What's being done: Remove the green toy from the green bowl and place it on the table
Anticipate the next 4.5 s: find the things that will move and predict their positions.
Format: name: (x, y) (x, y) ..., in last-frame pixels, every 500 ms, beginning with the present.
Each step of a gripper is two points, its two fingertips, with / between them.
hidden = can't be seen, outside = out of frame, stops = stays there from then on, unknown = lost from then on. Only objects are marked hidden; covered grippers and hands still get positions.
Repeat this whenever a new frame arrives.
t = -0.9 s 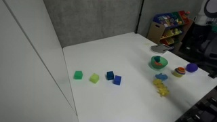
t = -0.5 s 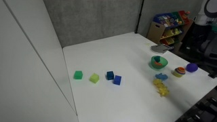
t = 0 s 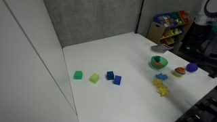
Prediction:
dark green toy: (157, 59) (157, 59) (157, 59) (157, 59) (157, 59) (157, 59) (157, 59) (158, 57) (162, 57) (166, 57)
gripper: (198, 49)/(189, 52) (194, 50)/(185, 53) (184, 49)/(176, 52) (173, 49)/(165, 52) (166, 53)/(159, 56) (163, 57)/(156, 60) (161, 59)/(156, 61) (160, 58)/(157, 59) (161, 55)/(160, 55) (168, 56)/(167, 57)

